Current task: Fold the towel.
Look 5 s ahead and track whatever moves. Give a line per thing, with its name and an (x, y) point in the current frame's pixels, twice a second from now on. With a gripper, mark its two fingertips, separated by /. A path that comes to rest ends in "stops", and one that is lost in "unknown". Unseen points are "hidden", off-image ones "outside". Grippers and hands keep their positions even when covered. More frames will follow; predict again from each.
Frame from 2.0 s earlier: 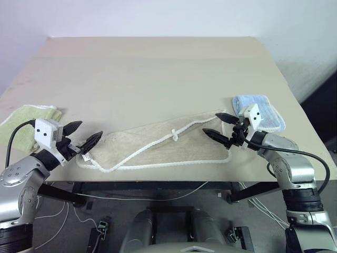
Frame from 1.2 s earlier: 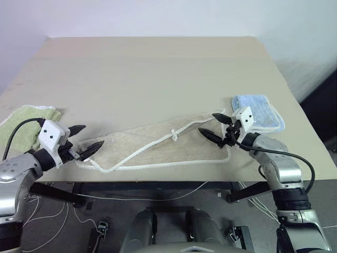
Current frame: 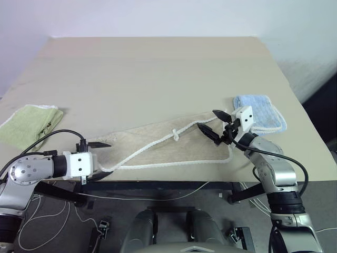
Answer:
beige towel with white trim: (163, 143) (163, 143) (162, 142) (162, 142) (162, 142) (162, 142) (157, 108) (151, 73) (151, 94) (153, 116) (154, 125)
left gripper: (112, 145)/(114, 171) (116, 157)/(116, 160) (104, 153)/(104, 157) (103, 151)/(104, 154) (104, 151)/(105, 154) (106, 150)/(107, 153) (88, 99)/(90, 102) (70, 49)/(74, 52) (73, 81)/(77, 84) (79, 114)/(83, 117) (83, 118)/(90, 123)
right gripper: (212, 111)/(197, 123) (213, 109)/(197, 121) (215, 103)/(200, 118) (217, 103)/(209, 124) (216, 102)/(213, 119) (217, 111)/(219, 114) (228, 75)/(229, 78) (239, 38)/(240, 43) (236, 71)/(237, 75) (231, 101)/(232, 105) (224, 103)/(223, 109)

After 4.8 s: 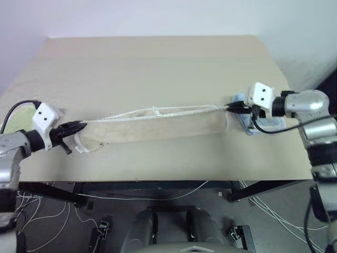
beige towel with white trim: (154, 125) (154, 125) (154, 124) (154, 124) (154, 124) (154, 124) (158, 123) (163, 122) (160, 122) (150, 123) (151, 124)
left gripper: (83, 121)/(87, 124) (83, 113)/(94, 121) (83, 105)/(101, 118) (78, 106)/(98, 120) (98, 118)/(113, 136) (120, 129)/(131, 150) (124, 133)/(134, 154) (126, 136)/(136, 157) (127, 136)/(137, 157) stops
right gripper: (225, 105)/(225, 109) (223, 99)/(220, 110) (221, 92)/(214, 111) (220, 102)/(209, 114) (213, 120)/(212, 128) (212, 112)/(217, 129) (221, 114)/(224, 122) (226, 110)/(228, 113) (205, 110)/(206, 112) (169, 123)/(169, 125) (173, 118)/(168, 122)

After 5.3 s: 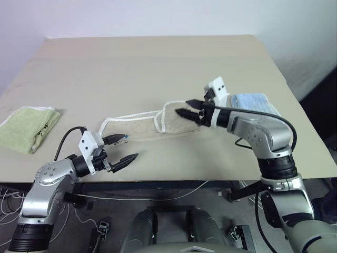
beige towel with white trim: (152, 124) (151, 123) (151, 124) (152, 125) (153, 125) (152, 123) (132, 118) (113, 113) (133, 121) stops
left gripper: (125, 135)/(138, 153) (122, 137)/(136, 154) (114, 139)/(130, 148) (104, 142)/(118, 140) (109, 137)/(111, 134) (106, 126)/(108, 124) (85, 108)/(87, 107) (63, 90)/(65, 90) (144, 118)/(147, 120) (138, 122)/(147, 129) (108, 104)/(119, 109)
right gripper: (185, 102)/(175, 110) (177, 106)/(177, 108) (168, 106)/(167, 108) (171, 98)/(171, 100) (173, 100)/(172, 102) (173, 103)/(173, 105) (175, 104)/(174, 106) (176, 105)/(175, 106) (180, 105)/(179, 106) (177, 104)/(177, 106) (160, 107)/(160, 109)

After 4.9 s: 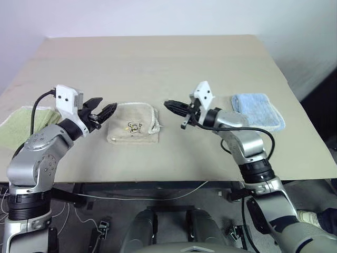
beige towel with white trim: (133, 123) (133, 124) (133, 124) (133, 124) (128, 126) (147, 114) (181, 93) (252, 69) (265, 104) (265, 104) (262, 104)
left gripper: (103, 98)/(117, 103) (127, 129)/(128, 130) (108, 110)/(110, 111) (98, 120)/(100, 121) (100, 124)/(101, 125) (108, 126)/(109, 127) (116, 126)/(118, 127) (132, 123)/(133, 124) (146, 123)/(147, 125) (145, 123)/(147, 124) (140, 121)/(142, 122)
right gripper: (164, 102)/(164, 104) (144, 126)/(144, 128) (155, 117)/(154, 119) (154, 127)/(155, 129) (139, 127)/(144, 130) (152, 113)/(156, 116) (187, 89)/(190, 92) (254, 65)/(255, 69) (269, 114)/(270, 120) (276, 100)/(279, 118) (289, 85)/(290, 106)

